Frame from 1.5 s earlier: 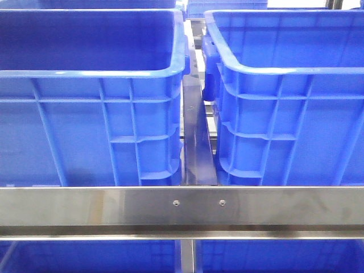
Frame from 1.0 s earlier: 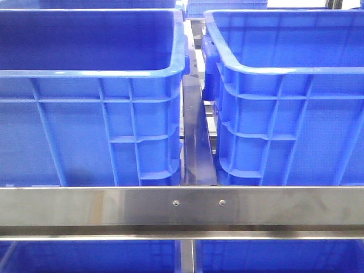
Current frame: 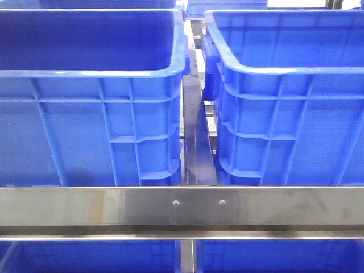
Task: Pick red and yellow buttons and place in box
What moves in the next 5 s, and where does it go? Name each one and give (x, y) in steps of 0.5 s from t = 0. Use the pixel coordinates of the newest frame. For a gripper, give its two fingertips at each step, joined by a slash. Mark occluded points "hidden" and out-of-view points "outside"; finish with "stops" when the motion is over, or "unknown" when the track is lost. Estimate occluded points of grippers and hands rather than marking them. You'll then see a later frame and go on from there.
left gripper: outside outside outside (6, 40)/(57, 43) (27, 68)/(68, 70) (47, 97)/(79, 97) (61, 111)/(84, 110) (66, 76)/(85, 75) (71, 29)/(90, 26) outside outside

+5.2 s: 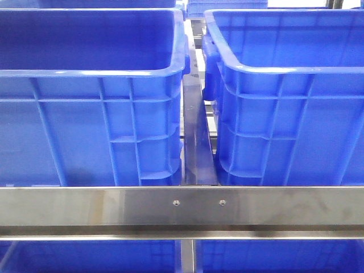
red push button: hidden hidden hidden hidden hidden hidden hidden hidden hidden (332, 43) (307, 56)
right gripper: outside outside outside outside outside outside outside outside outside (326, 30)/(344, 31) (296, 40)/(317, 42)

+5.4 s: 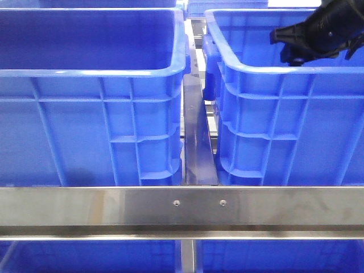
left gripper: outside outside outside outside outside outside outside outside outside (0, 88)/(27, 85) (0, 108)/(30, 104)
right gripper: (283, 60)/(304, 61) (283, 65)/(305, 67) (274, 67)/(318, 70) (299, 10)/(340, 11) outside outside outside outside outside outside outside

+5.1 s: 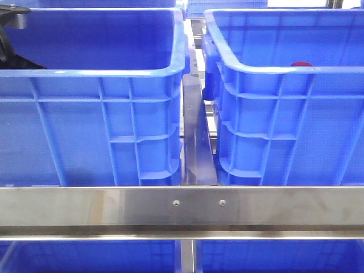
left gripper: (0, 113)/(31, 109) (0, 115)/(20, 114) (0, 84)/(16, 82) outside outside outside outside outside outside outside outside

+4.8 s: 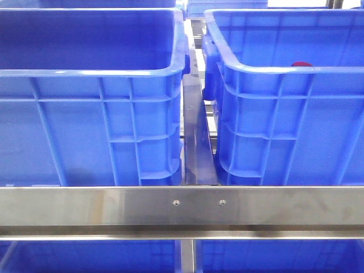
yellow push button: hidden hidden hidden hidden hidden (354, 58) (350, 72) (350, 74) stops
right gripper: outside outside outside outside outside (343, 42)/(363, 43) (338, 56)/(361, 57) (336, 58)/(362, 59) (334, 60)/(363, 61) outside outside

